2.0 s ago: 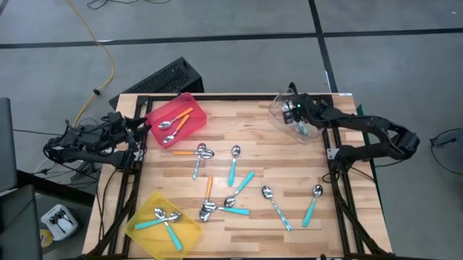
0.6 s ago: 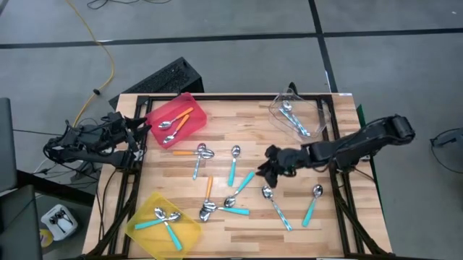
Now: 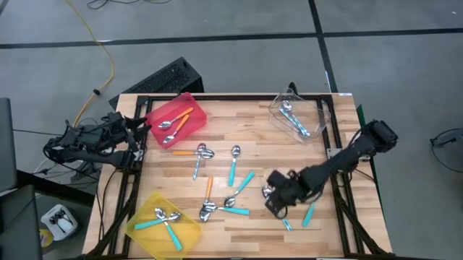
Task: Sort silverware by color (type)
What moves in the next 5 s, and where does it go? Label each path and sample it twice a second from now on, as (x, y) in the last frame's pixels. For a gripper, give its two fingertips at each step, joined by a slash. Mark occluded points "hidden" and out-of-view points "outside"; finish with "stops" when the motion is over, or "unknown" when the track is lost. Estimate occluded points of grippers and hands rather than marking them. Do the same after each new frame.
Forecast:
spoon with blue-white patterned handle: (276, 207) (276, 207) (275, 206) (273, 205) (263, 170) (277, 122) (287, 102) (290, 99) (295, 102) (303, 108) (303, 108)
robot's right gripper: (270, 197)/(274, 191) (272, 207)/(277, 201) (275, 209)/(280, 205) (270, 202)/(270, 201) (256, 171)/(257, 170) (269, 115)/(270, 114) (280, 96)/(281, 95) (279, 94)/(279, 93) (289, 99)/(290, 98) (296, 108)/(297, 108) (299, 109)/(300, 108)

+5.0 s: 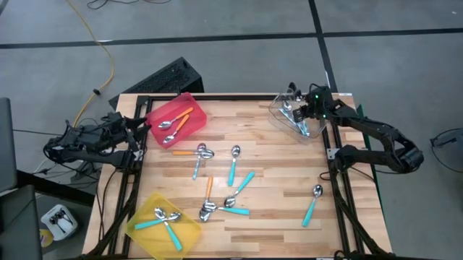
spoon with teal handle: (313, 205) (313, 205) (313, 205) (313, 205) (313, 205) (313, 205) hidden hidden (293, 200) stops
robot's right gripper: (299, 109)/(300, 108) (297, 109)/(302, 107) (284, 99)/(289, 97) (286, 168)/(289, 165) (308, 186)/(314, 184) (310, 198)/(317, 197) (309, 202)/(317, 201) (294, 197)/(299, 196) (270, 192)/(274, 190) (282, 198)/(285, 194) (304, 198)/(311, 192)

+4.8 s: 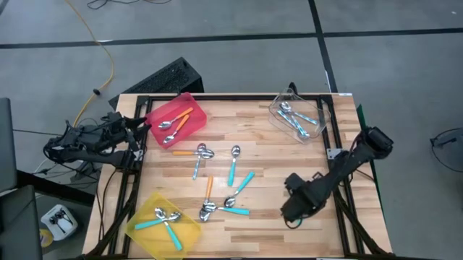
spoon with teal handle: (293, 200) (293, 200) (293, 200) (293, 200) (293, 200) (291, 198) (289, 196) (269, 193) (236, 190) (204, 186) (195, 188)
robot's right gripper: (302, 194)/(306, 191) (306, 192)/(315, 186) (301, 192)/(310, 187) (293, 193)/(301, 189) (289, 193)/(297, 189) (289, 195)/(297, 191) (291, 192)/(292, 191) (258, 182)/(258, 182) (225, 163)/(225, 163) (198, 179)/(198, 179) (189, 187)/(189, 187)

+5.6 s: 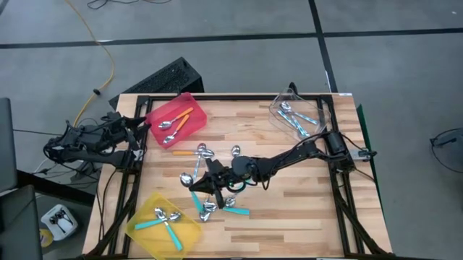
spoon with teal handle: (192, 192) (177, 214) (166, 219) (166, 216) (168, 221) (170, 224) (166, 219) (166, 219) (166, 216) (166, 214) (167, 212)
robot's right gripper: (189, 189)/(189, 189) (173, 212)/(173, 212) (161, 222)/(161, 222) (161, 214)/(161, 214) (165, 221)/(165, 221) (166, 226)/(166, 226) (160, 213)/(160, 213) (162, 215)/(162, 215) (161, 212)/(161, 212) (161, 211)/(161, 210) (161, 209)/(161, 208)

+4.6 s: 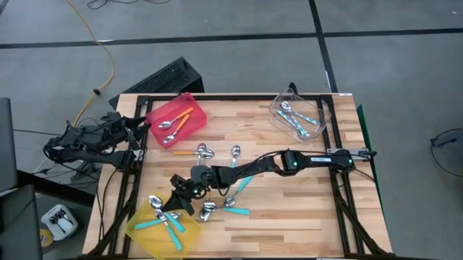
spoon with teal handle: (166, 213) (167, 212) (169, 209) (170, 208) (170, 210) (171, 212) (172, 217) (173, 222) stops
robot's right gripper: (161, 210)/(161, 210) (162, 208)/(162, 207) (163, 206)/(163, 205) (164, 205)/(164, 204) (164, 208)/(164, 206) (164, 209)/(164, 204) (163, 212)/(164, 206) (168, 198)/(169, 191) (201, 158)/(203, 150) (249, 151)/(251, 141) (261, 154)/(266, 146)

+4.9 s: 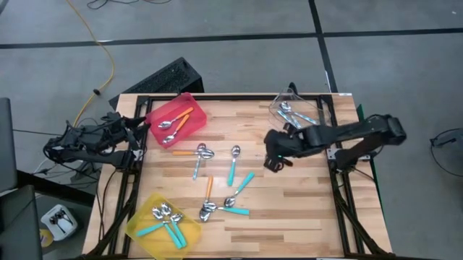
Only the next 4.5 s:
spoon with teal handle: (239, 189) (239, 189) (240, 189) (240, 190) (241, 192) (240, 191) (234, 190) (221, 189) (200, 201) (174, 223)
robot's right gripper: (266, 151)/(271, 143) (244, 169)/(246, 162) (237, 193)/(236, 184) (240, 196)/(238, 189) (242, 192)/(241, 187) (242, 191)/(241, 189) (231, 192)/(231, 189) (215, 190)/(214, 188) (194, 201)/(193, 198) (167, 228)/(165, 226)

